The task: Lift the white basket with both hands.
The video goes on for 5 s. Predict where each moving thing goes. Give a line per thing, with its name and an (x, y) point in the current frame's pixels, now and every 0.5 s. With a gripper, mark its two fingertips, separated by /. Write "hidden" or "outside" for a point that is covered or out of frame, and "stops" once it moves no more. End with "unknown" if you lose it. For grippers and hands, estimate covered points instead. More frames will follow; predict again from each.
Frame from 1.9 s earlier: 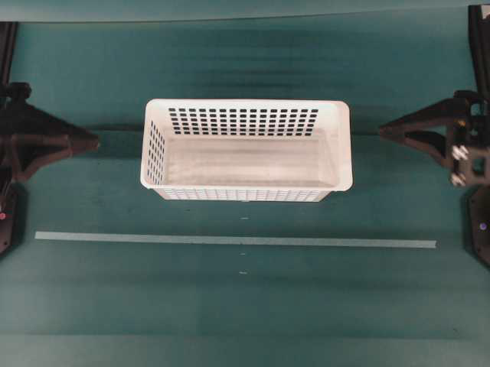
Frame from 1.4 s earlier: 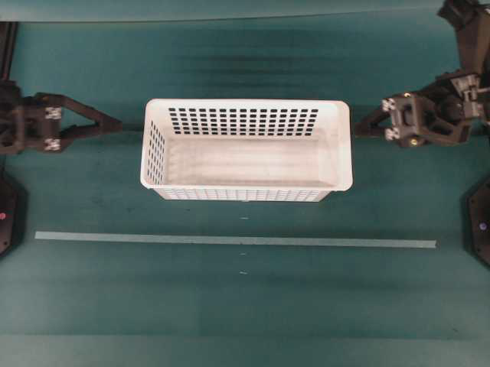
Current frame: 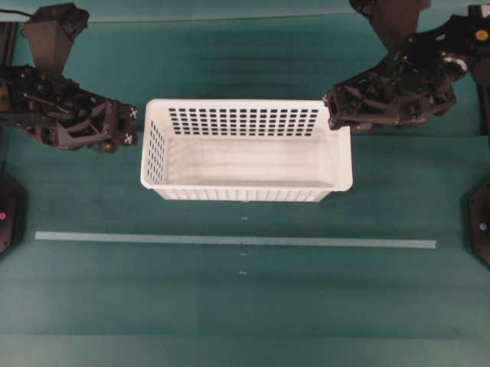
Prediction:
white perforated plastic basket: (247, 149) (247, 149) (247, 149) (247, 149) (246, 149) (246, 149) (245, 150) (246, 146) (247, 158) (247, 191) (246, 216)
robot's left gripper: (135, 138)/(155, 140) (130, 143)/(175, 143) (134, 143)/(180, 142) (143, 151)/(188, 151) (151, 151)/(195, 150) (174, 149)/(176, 149) (175, 150)/(175, 150) (175, 142)/(176, 142) (174, 152)/(175, 152) (171, 190)/(172, 190) (169, 225)/(169, 225)
robot's right gripper: (339, 127)/(357, 125) (316, 129)/(363, 133) (305, 136)/(352, 140) (300, 153)/(346, 156) (300, 153)/(345, 156) (316, 155)/(324, 156) (316, 156)/(325, 157) (325, 151)/(334, 152) (326, 158)/(335, 159) (325, 192)/(334, 192) (327, 223)/(336, 224)

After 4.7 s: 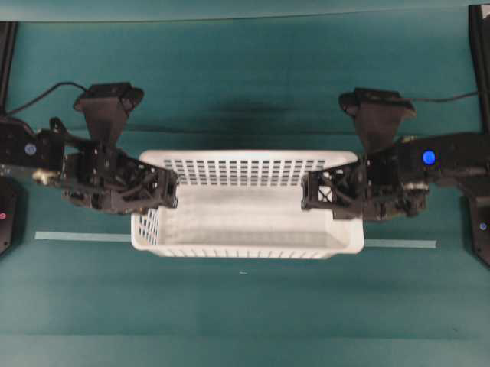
white perforated plastic basket: (247, 204) (246, 225) (246, 229) (245, 228) (243, 227) (245, 228) (250, 230) stops
robot's left gripper: (171, 206)/(171, 206) (167, 232)/(167, 232) (167, 236)/(168, 236) (166, 234)/(166, 234) (166, 228)/(167, 228) (171, 231)/(171, 231) (160, 227)/(194, 231) (150, 221)/(192, 225) (150, 215)/(190, 221) (143, 186)/(175, 195) (111, 158)/(123, 179)
robot's right gripper: (327, 207)/(336, 207) (326, 229)/(335, 229) (326, 235)/(336, 235) (321, 234)/(330, 234) (320, 232)/(329, 232) (317, 232)/(327, 233) (302, 230)/(347, 230) (294, 218)/(338, 218) (288, 203)/(333, 202) (311, 186)/(357, 183) (310, 169)/(338, 151)

